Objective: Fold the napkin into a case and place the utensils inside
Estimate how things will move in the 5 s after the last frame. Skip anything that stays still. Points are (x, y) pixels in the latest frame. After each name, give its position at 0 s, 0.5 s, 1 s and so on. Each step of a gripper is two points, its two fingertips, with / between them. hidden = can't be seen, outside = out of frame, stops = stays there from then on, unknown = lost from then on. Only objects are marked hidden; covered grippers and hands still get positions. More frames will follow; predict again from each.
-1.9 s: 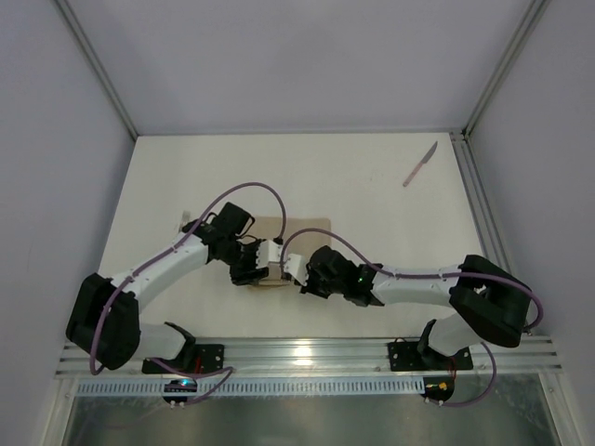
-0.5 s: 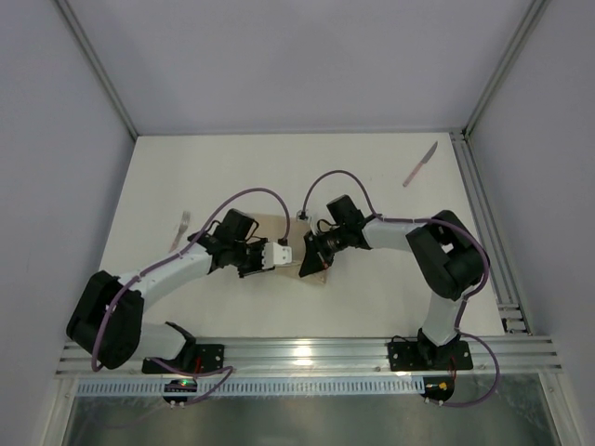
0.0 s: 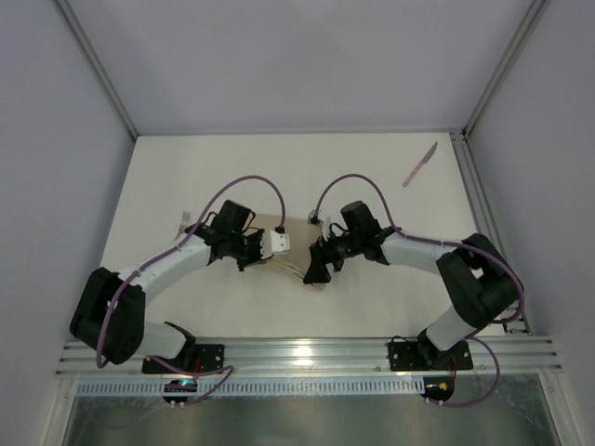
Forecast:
robot's left gripper: (265, 262)/(265, 262) (264, 261)/(264, 261) (262, 264)/(262, 264) (263, 271)/(263, 271) (262, 259)/(263, 261) (259, 262)/(259, 262) (258, 261)/(258, 261) (253, 263)/(253, 263) (253, 262)/(253, 262) (253, 259)/(255, 262) (242, 245)/(245, 249)
robot's right gripper: (304, 281)/(312, 266) (307, 299)/(317, 271) (309, 276)/(310, 274) (312, 279)/(312, 279) (316, 284)/(316, 284) (318, 269)/(328, 263) (315, 241)/(316, 241) (312, 245)/(312, 245) (316, 236)/(317, 236) (310, 268)/(310, 268) (311, 267)/(311, 267)

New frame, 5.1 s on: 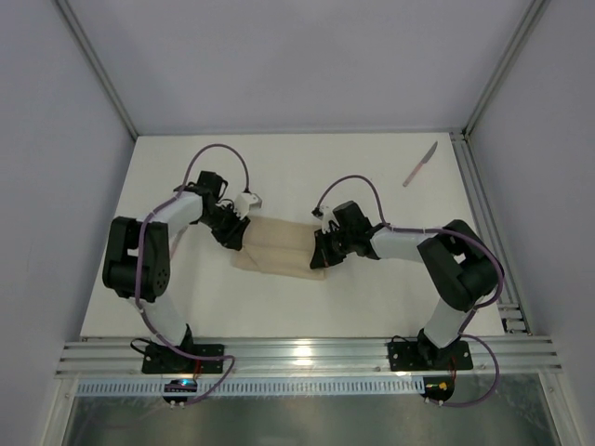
beige cloth napkin: (280, 248) (280, 249) (281, 249) (281, 249) (281, 249) (282, 249) (282, 249) (282, 249) (282, 251) (283, 256) (282, 267)
robot's left gripper: (238, 244)/(241, 249) (230, 237)/(236, 244) (244, 263)/(245, 265) (243, 259)/(245, 263) (259, 261)/(261, 264) (259, 259)/(262, 262) (259, 259)/(262, 262) (259, 259)/(261, 261) (260, 259)/(262, 261) (263, 259)/(264, 261) (265, 260)/(267, 262)
robot's right gripper: (311, 267)/(311, 267) (311, 267)/(311, 267) (311, 266)/(311, 266) (311, 266)/(311, 266) (310, 265)/(310, 265) (328, 216)/(346, 217) (323, 226)/(336, 228) (318, 231)/(326, 233) (318, 235)/(319, 235) (309, 253)/(309, 253) (300, 281)/(300, 281)

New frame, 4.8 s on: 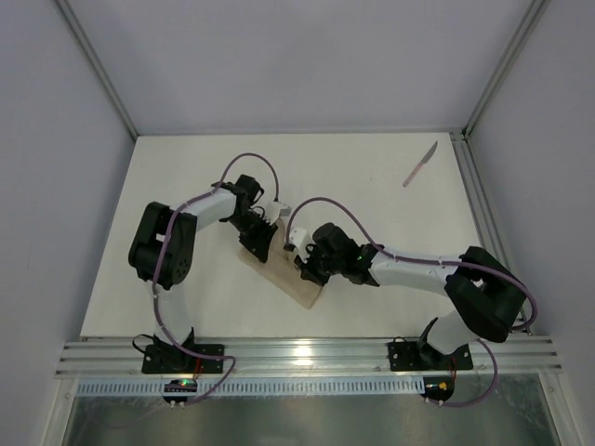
robot's left gripper: (265, 260)/(266, 262) (266, 260)/(268, 262) (259, 254)/(264, 257) (259, 233)/(272, 240) (269, 226)/(282, 233) (276, 233)/(276, 233) (275, 235)/(275, 235) (276, 235)/(276, 235) (275, 235)/(276, 236) (275, 235)/(275, 235) (267, 232)/(273, 234)
robot's right gripper: (302, 275)/(302, 275) (296, 300)/(296, 300) (291, 298)/(291, 298) (291, 298)/(291, 298) (290, 297)/(290, 297) (291, 299)/(295, 286) (279, 275)/(291, 252) (269, 262)/(285, 244) (267, 261)/(281, 246) (264, 256)/(274, 246) (271, 252)/(271, 252)

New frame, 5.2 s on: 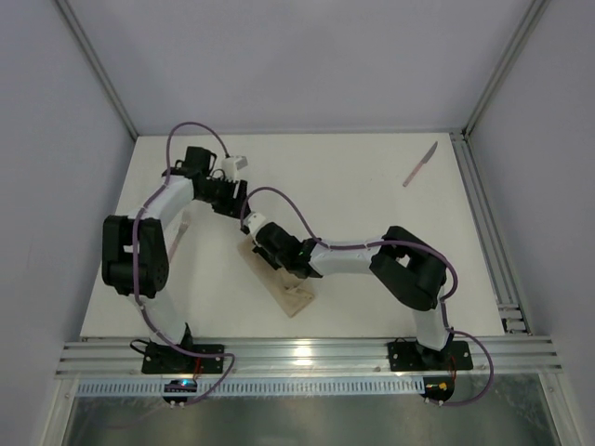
robot's left gripper: (244, 216)/(254, 219) (239, 244)/(248, 246) (248, 249)/(248, 249) (249, 249)/(249, 249) (248, 249)/(250, 249) (234, 228)/(243, 231) (248, 243)/(252, 245) (250, 246)/(250, 246) (250, 246)/(250, 246) (250, 246)/(250, 246) (249, 251)/(249, 251)
robot's right gripper: (270, 252)/(270, 252) (269, 251)/(269, 251) (268, 250)/(268, 250) (262, 259)/(263, 257) (259, 269)/(260, 266) (259, 268)/(262, 263) (258, 268)/(262, 260) (264, 264)/(271, 251) (288, 298)/(294, 283) (297, 307)/(297, 307) (296, 306)/(300, 298)

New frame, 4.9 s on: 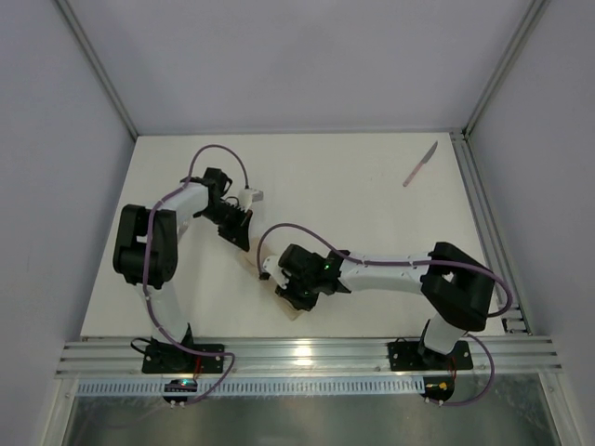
beige cloth napkin: (275, 278) (277, 282) (277, 282) (277, 281) (280, 273) (292, 272) (301, 281) stops
robot's left gripper: (249, 250)/(249, 250) (248, 256)/(248, 256) (248, 256)/(248, 256) (248, 256)/(248, 256) (238, 239)/(245, 246) (245, 237)/(250, 253) (260, 253)/(257, 276) (265, 269)/(262, 281) (266, 274)/(265, 277) stops
robot's right gripper: (296, 307)/(298, 303) (285, 259)/(297, 245) (268, 254)/(277, 248) (266, 257)/(266, 257) (268, 244)/(268, 244) (278, 251)/(278, 251) (281, 261)/(281, 261) (281, 261)/(281, 261) (283, 248)/(290, 240) (331, 271)/(350, 266) (331, 282)/(347, 282)

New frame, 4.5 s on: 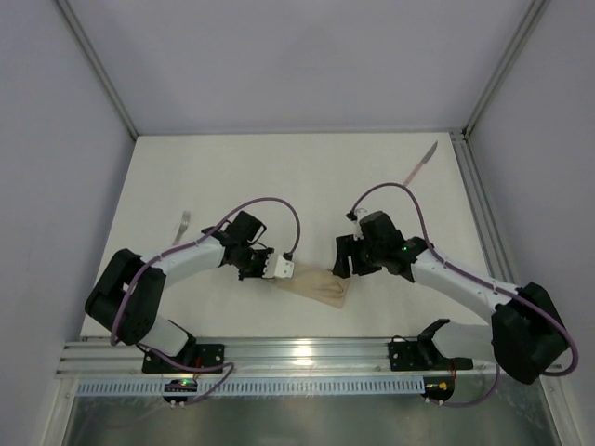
beige cloth napkin: (303, 281) (303, 281) (303, 281) (304, 278) (306, 258) (309, 242) (309, 242) (309, 243) (308, 244) (306, 245) (303, 246)
robot's left gripper: (266, 275)/(265, 278) (266, 277)/(265, 279) (266, 278)/(265, 279) (265, 278)/(265, 280) (272, 256)/(273, 258) (273, 259)/(273, 260) (273, 259)/(273, 260) (273, 259)/(274, 261) (273, 261)/(274, 265) stops
robot's right gripper: (333, 272)/(352, 268) (331, 283)/(347, 282) (340, 285)/(357, 284) (341, 287)/(341, 287) (345, 233)/(346, 233) (344, 236)/(356, 232) (333, 231)/(333, 231) (329, 239)/(334, 236) (300, 258)/(308, 245) (290, 271)/(297, 254) (284, 262)/(291, 246)

